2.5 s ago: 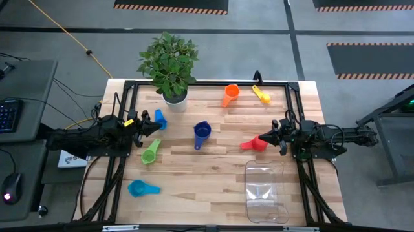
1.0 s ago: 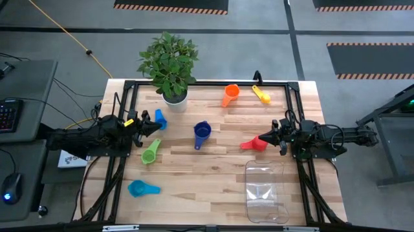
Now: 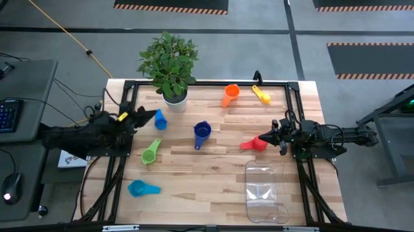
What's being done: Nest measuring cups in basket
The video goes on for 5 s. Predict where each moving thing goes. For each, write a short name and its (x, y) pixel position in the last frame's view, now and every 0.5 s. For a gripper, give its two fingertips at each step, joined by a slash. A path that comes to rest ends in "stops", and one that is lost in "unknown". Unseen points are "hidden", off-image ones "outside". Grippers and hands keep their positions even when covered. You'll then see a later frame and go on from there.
dark blue measuring cup: (202, 133) (202, 133) (202, 133) (202, 133) (200, 136) (190, 146) (185, 155) (188, 161) stops
robot's left gripper: (159, 112)/(158, 113) (175, 129)/(177, 133) (190, 138)/(195, 140) (193, 133)/(199, 135) (194, 133)/(199, 134) (191, 140)/(191, 140) (183, 155)/(183, 156) (188, 157)/(188, 157) (187, 155)/(189, 158) (183, 139)/(186, 145) (178, 127)/(177, 132)

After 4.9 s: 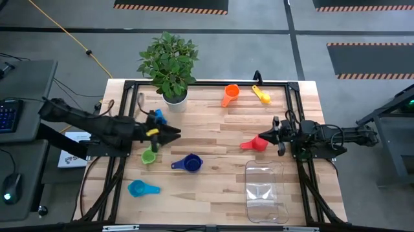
orange measuring cup: (230, 94) (230, 94) (230, 94) (230, 94) (230, 94) (230, 95) (232, 96) (229, 107) (217, 125) (203, 145) (190, 164)
robot's left gripper: (181, 131)/(181, 135) (175, 120)/(175, 125) (175, 119)/(175, 125) (175, 119)/(175, 125) (175, 119)/(175, 124) (175, 119)/(175, 125) (175, 119)/(174, 124) (175, 119)/(174, 124) (174, 118)/(174, 124) (175, 120)/(174, 127) (175, 122)/(174, 129)
robot's right gripper: (258, 135)/(258, 135) (283, 97)/(283, 97) (246, 101)/(247, 101) (235, 90)/(243, 93) (233, 93)/(239, 95) (237, 94)/(241, 96) (238, 96)/(239, 96) (235, 98)/(235, 98) (215, 138)/(215, 138) (200, 156)/(200, 156) (199, 162)/(199, 162)

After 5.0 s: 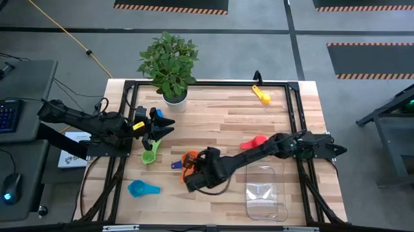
robot's left gripper: (175, 122)/(174, 129) (175, 122)/(174, 128) (175, 122)/(174, 128) (175, 122)/(174, 128) (175, 122)/(174, 128) (175, 122)/(174, 128) (175, 122)/(174, 128) (175, 122)/(174, 129) (175, 122)/(174, 128) (176, 123)/(175, 129) (179, 177)/(179, 177)
robot's right gripper: (199, 162)/(199, 162) (203, 164)/(203, 164) (201, 163)/(201, 163) (197, 159)/(205, 160) (195, 189)/(196, 189) (183, 176)/(183, 176) (175, 169)/(175, 169) (178, 185)/(178, 185) (220, 162)/(220, 162) (236, 160)/(236, 160) (237, 147)/(237, 147)

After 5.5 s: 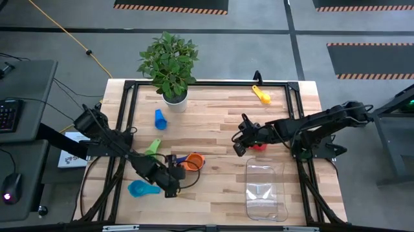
robot's left gripper: (181, 177)/(181, 177) (178, 165)/(178, 165) (179, 157)/(179, 157) (181, 152)/(181, 152) (174, 148)/(174, 148) (173, 141)/(173, 141) stops
robot's right gripper: (234, 141)/(234, 141) (223, 147)/(223, 147) (204, 156)/(204, 156) (198, 153)/(198, 153) (208, 149)/(208, 149) (240, 140)/(240, 140) (233, 145)/(241, 141) (234, 147)/(243, 143) (240, 148)/(249, 145) (247, 145)/(248, 145) (243, 135)/(243, 135)

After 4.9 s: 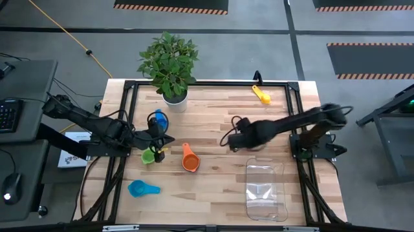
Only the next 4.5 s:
dark blue measuring cup: (190, 160) (190, 160) (190, 160) (190, 160) (190, 160) (190, 160) (190, 160) (195, 163) (197, 165) (199, 165)
orange measuring cup: (190, 159) (190, 159) (190, 159) (190, 159) (190, 159) (190, 159) (190, 159) (194, 162) (197, 164) (199, 164)
red measuring cup: hidden (219, 146) (207, 152) (195, 159) (199, 151) (206, 139) (215, 129) (221, 131) (221, 140) (219, 141)
robot's left gripper: (175, 139)/(175, 139) (175, 139)/(175, 139) (175, 139)/(175, 139) (175, 139)/(175, 139) (175, 139)/(175, 139) (176, 151)/(176, 151) (182, 155)/(182, 155) (187, 164)/(187, 164) (186, 169)/(186, 169) (188, 158)/(188, 158)
robot's right gripper: (245, 137)/(245, 137) (224, 147)/(224, 147) (208, 156)/(208, 156) (202, 155)/(202, 155) (202, 155)/(202, 155) (207, 142)/(207, 142) (228, 126)/(228, 126) (230, 129)/(230, 129) (227, 140)/(227, 140) (227, 139)/(227, 139)

